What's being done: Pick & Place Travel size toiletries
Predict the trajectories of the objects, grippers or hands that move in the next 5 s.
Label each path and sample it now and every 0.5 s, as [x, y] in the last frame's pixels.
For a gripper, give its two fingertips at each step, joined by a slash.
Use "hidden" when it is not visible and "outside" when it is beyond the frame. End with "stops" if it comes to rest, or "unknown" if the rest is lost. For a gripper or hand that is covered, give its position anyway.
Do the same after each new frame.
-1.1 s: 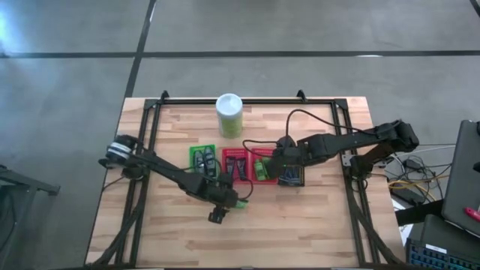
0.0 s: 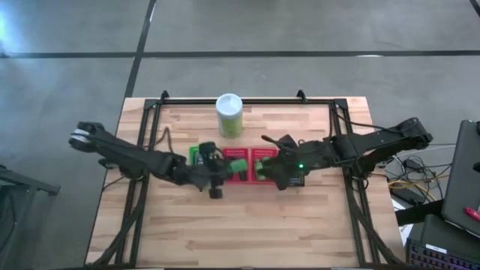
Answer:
small green toiletry bottle: [236, 167] [242, 160] [253, 164] [253, 164] [254, 163] [259, 164] [264, 165] stops
robot's left gripper: [232, 163]/[234, 172] [237, 157]/[239, 167] [248, 160]/[249, 170] [248, 159]/[249, 168] [248, 159]/[250, 169] [235, 159]/[238, 173] [224, 163]/[228, 179] [222, 164]/[227, 179] [214, 161]/[218, 177] [185, 141]/[191, 155] [189, 149]/[186, 164]
robot's right gripper: [258, 172]/[262, 165] [253, 162]/[259, 156] [250, 167]/[257, 161] [254, 169]/[259, 165] [253, 166]/[257, 163] [259, 160]/[262, 158] [268, 168]/[271, 166] [263, 162]/[267, 159] [271, 149]/[276, 141] [298, 145]/[301, 140] [292, 158]/[290, 152]

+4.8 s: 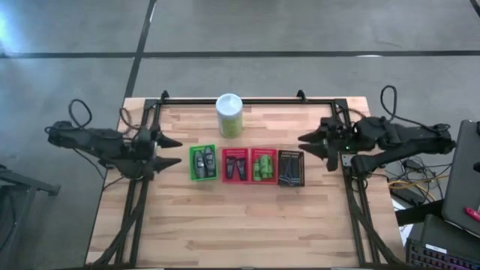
robot's left gripper: [187, 148]/[187, 163] [186, 151]/[183, 165] [190, 158]/[189, 171] [189, 153]/[189, 165] [183, 130]/[188, 139] [183, 132]/[188, 140] [190, 144]/[191, 158] [192, 153]/[190, 167] stops
robot's right gripper: [297, 147]/[297, 141] [292, 161]/[290, 157] [292, 170]/[292, 169] [296, 175]/[296, 174] [304, 166]/[304, 165] [305, 167]/[303, 164] [305, 167]/[303, 163] [305, 168]/[303, 163] [305, 168]/[303, 163] [304, 159]/[304, 153] [304, 161]/[303, 159]

